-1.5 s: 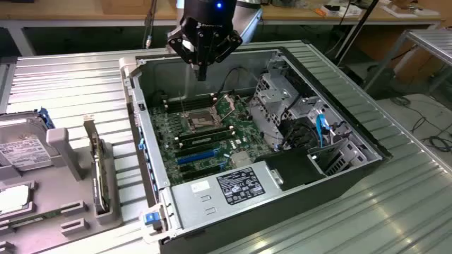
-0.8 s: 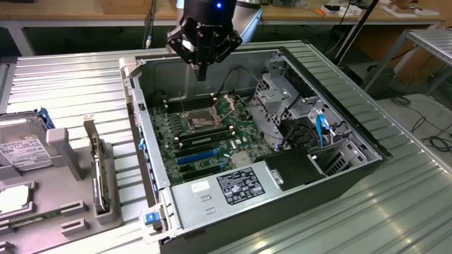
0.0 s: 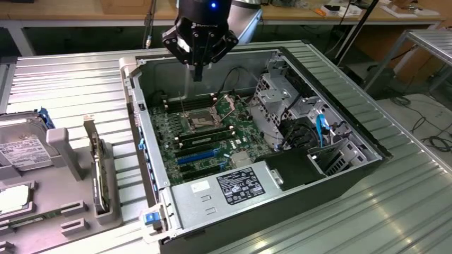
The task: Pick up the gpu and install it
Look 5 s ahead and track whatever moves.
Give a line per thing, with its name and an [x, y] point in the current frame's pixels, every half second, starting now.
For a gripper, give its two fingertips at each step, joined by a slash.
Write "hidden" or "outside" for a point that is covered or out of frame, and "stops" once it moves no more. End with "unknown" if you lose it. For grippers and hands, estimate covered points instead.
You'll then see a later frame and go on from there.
gripper: [198, 77]/[198, 77] [195, 78]/[195, 78] [190, 78]/[190, 78] [184, 79]/[184, 79] [179, 80]/[178, 80] [173, 80]/[173, 80] [170, 81]/[169, 81] [167, 81]/[167, 81] [164, 81]/[164, 82] [162, 82]/[162, 82] [160, 82]/[160, 82]

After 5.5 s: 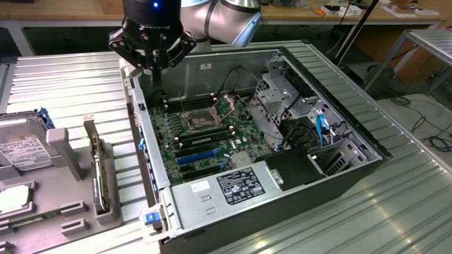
gripper: [159, 82]/[158, 82] [157, 82]/[156, 82] [154, 83]/[154, 83] [152, 83]/[152, 83] [149, 83]/[149, 83] [147, 84]/[146, 84] [145, 84]/[145, 84] [143, 84]/[143, 84] [140, 84]/[140, 84] [138, 85]/[137, 85] [133, 85]/[133, 85]

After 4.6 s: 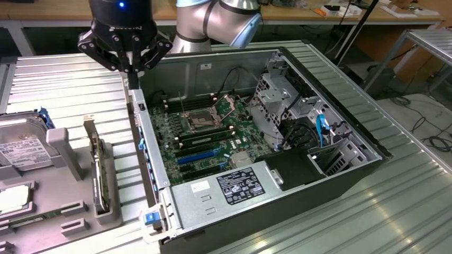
gripper: [137, 85]/[136, 85] [133, 85]/[132, 85] [130, 86]/[130, 86] [127, 86]/[126, 86] [124, 86]/[124, 86] [120, 87]/[120, 87] [117, 87]/[117, 87] [110, 88]/[109, 88] [104, 89]/[103, 89] [96, 90]/[96, 90] [90, 91]/[89, 91]

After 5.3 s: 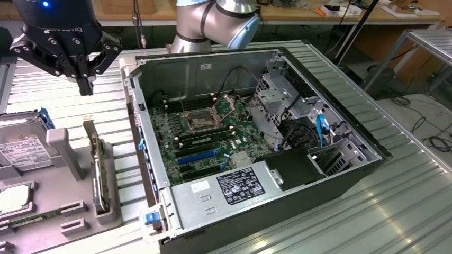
gripper: [90, 91]/[89, 91] [90, 91]/[89, 91] [90, 91]/[89, 91] [100, 89]/[78, 91] [102, 89]/[76, 91] [102, 89]/[76, 92] [103, 91]/[76, 93] [103, 92]/[76, 95] stops

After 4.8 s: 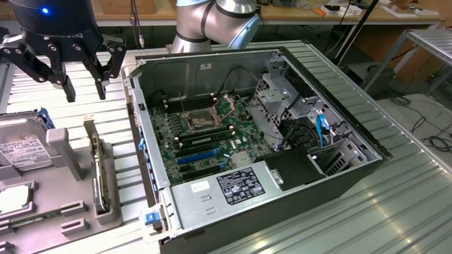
gripper: [103, 95]/[76, 97] [103, 95]/[76, 97] [104, 98]/[76, 100] [104, 100]/[76, 102] [104, 101]/[77, 103] [105, 102]/[77, 105] [105, 103]/[78, 106] [106, 105]/[78, 107] [106, 106]/[79, 109] stops

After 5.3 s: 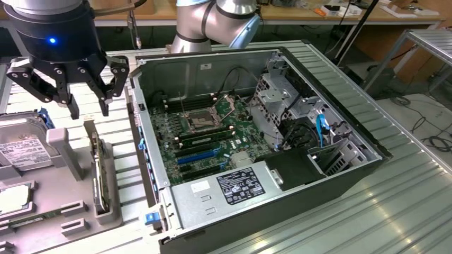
gripper: [107, 111]/[80, 114] [106, 113]/[79, 116] [105, 116]/[78, 119] [104, 118]/[77, 121] [103, 120]/[76, 123] [99, 127]/[72, 130] [99, 128]/[71, 132] [97, 130]/[70, 133] [97, 133]/[70, 137] [98, 137]/[71, 141] [99, 140]/[72, 144]

